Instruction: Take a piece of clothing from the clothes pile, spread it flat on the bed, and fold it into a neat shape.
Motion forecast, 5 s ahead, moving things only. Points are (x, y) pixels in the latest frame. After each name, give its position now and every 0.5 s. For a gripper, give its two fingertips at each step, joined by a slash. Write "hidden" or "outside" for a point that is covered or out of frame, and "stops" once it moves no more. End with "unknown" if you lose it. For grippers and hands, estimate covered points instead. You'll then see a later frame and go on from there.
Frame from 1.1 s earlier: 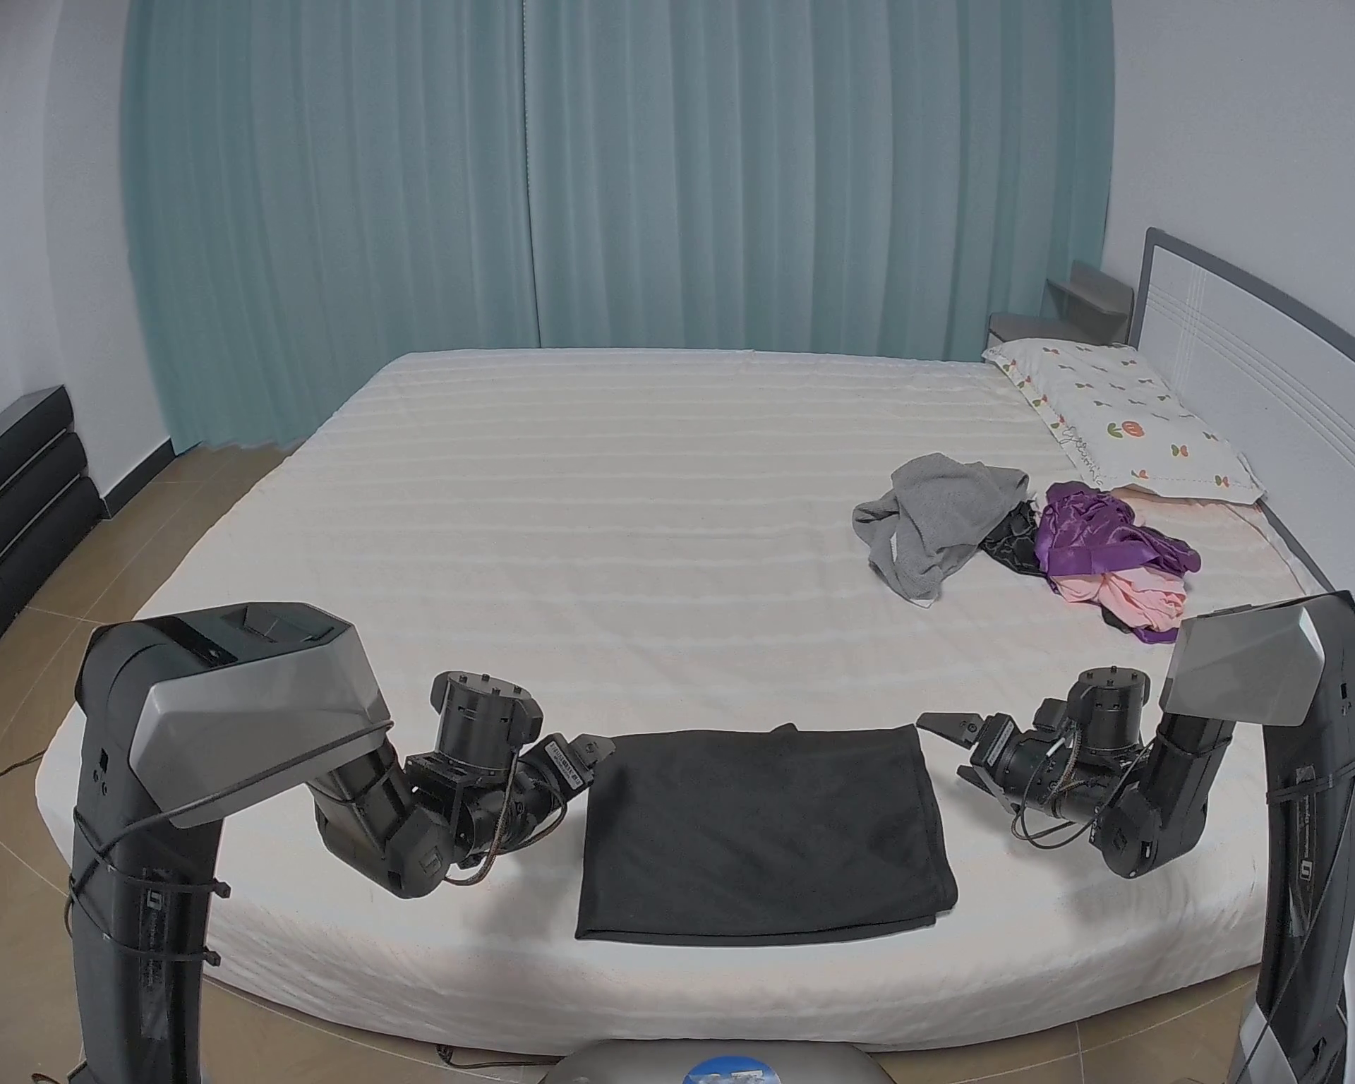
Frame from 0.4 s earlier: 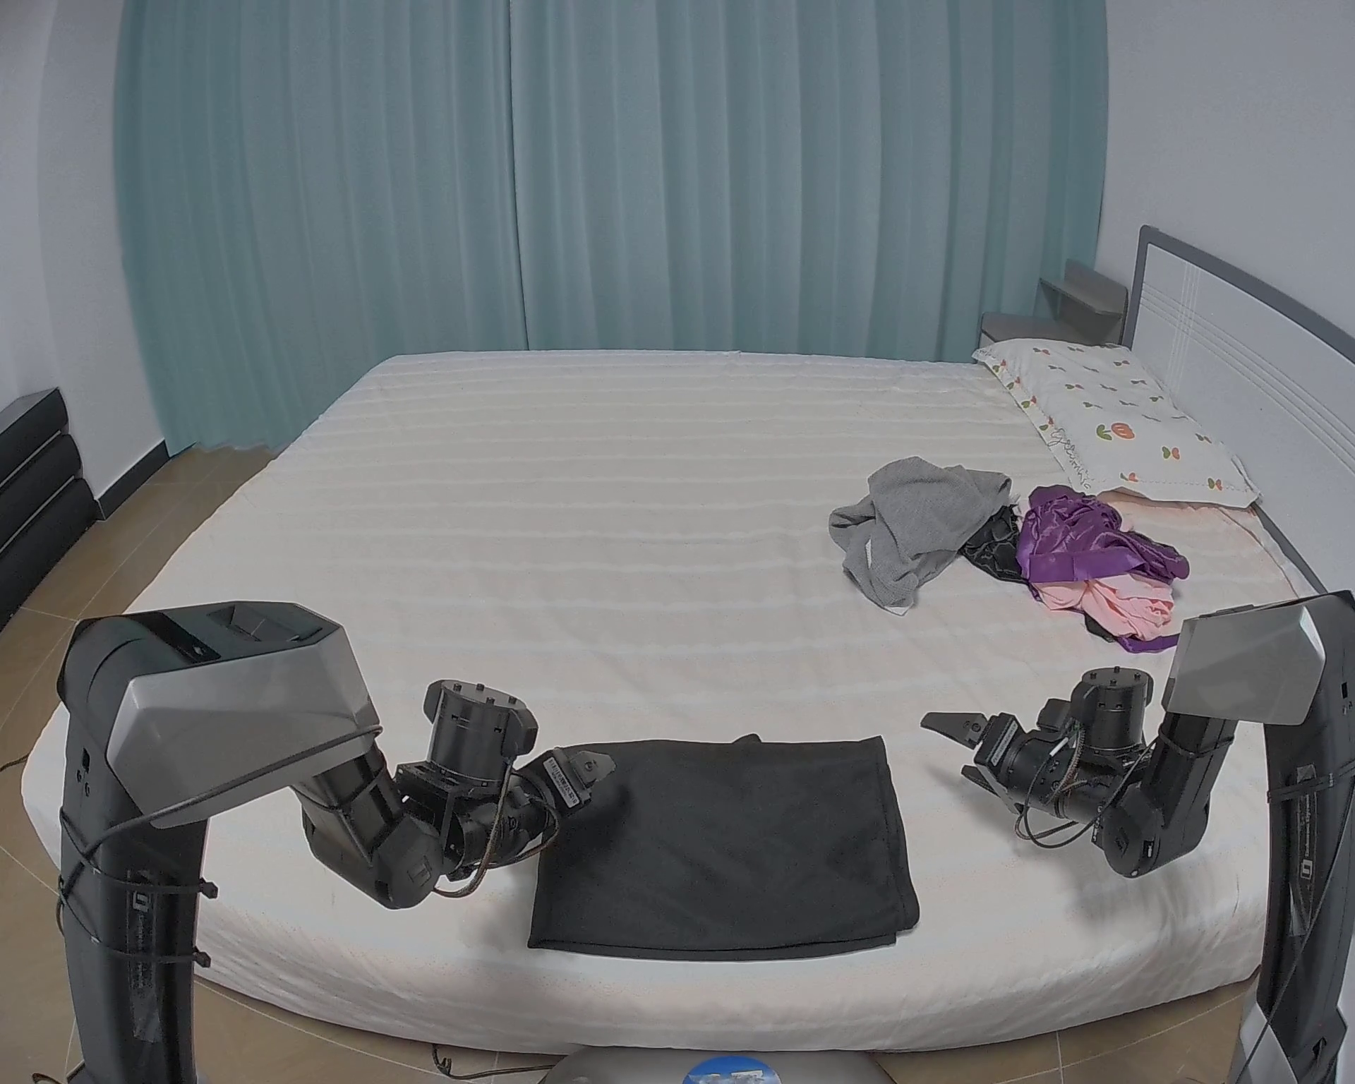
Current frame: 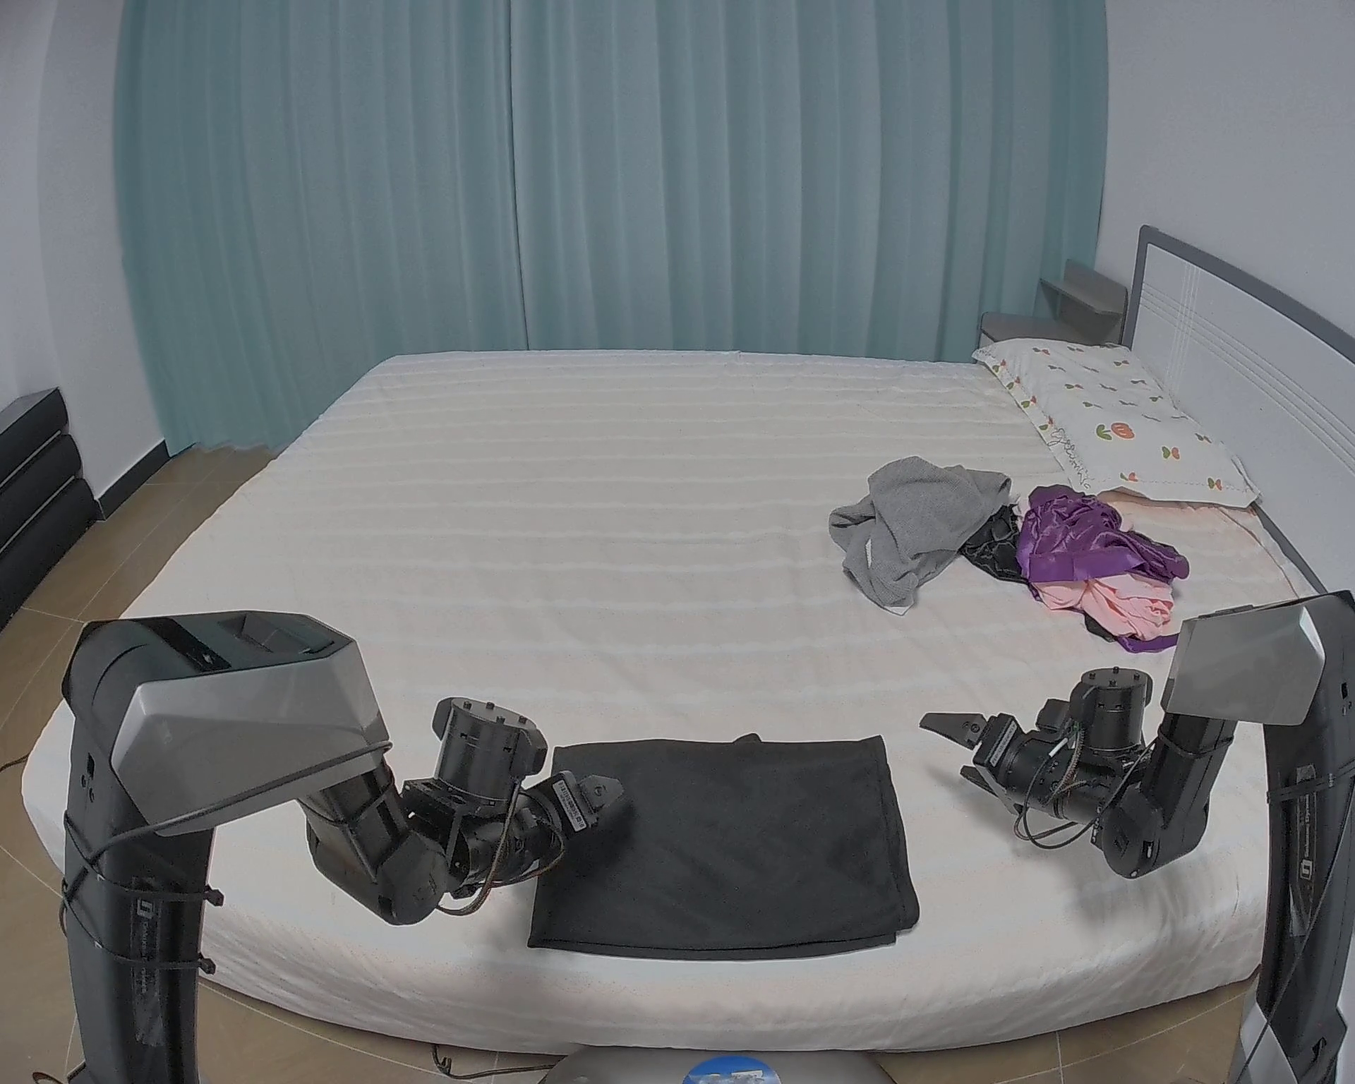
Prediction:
robot's left gripper: (532, 830)/(614, 790) (568, 819)/(581, 813) (569, 817)/(575, 814) (567, 816)/(572, 813) (566, 814)/(571, 811) (561, 814)/(566, 810) (558, 813)/(563, 809) (555, 811)/(560, 808) (555, 816)/(560, 813) (553, 819)/(558, 816) (518, 843)/(593, 789)

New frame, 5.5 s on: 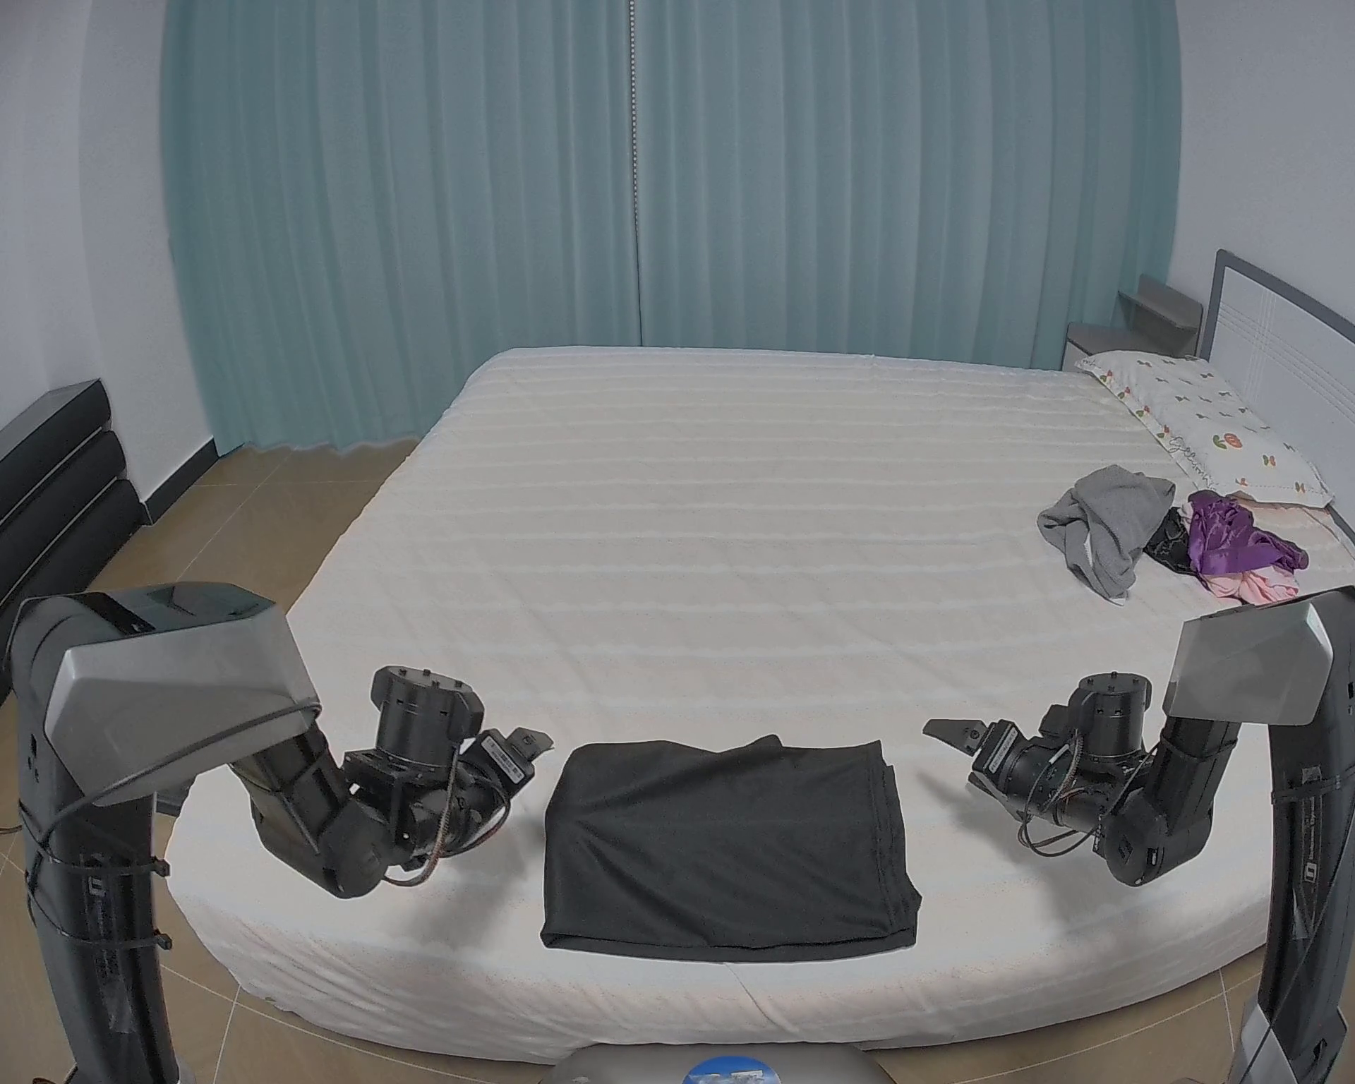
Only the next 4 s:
robot's left gripper: (478, 809)/(543, 745) (380, 674)/(444, 599) (253, 601)/(317, 517) (100, 641)/(169, 585) outside/(4, 710) outside outside (34, 888)/(117, 919) (50, 895)/(135, 933)
robot's right gripper: (928, 729)/(971, 777) (962, 709)/(1016, 753) (1096, 675)/(1157, 696) (1199, 814)/(1262, 792) (1290, 881)/outside (1343, 858)/outside (1321, 863)/outside (1289, 894)/outside (1269, 915)/(1343, 861)

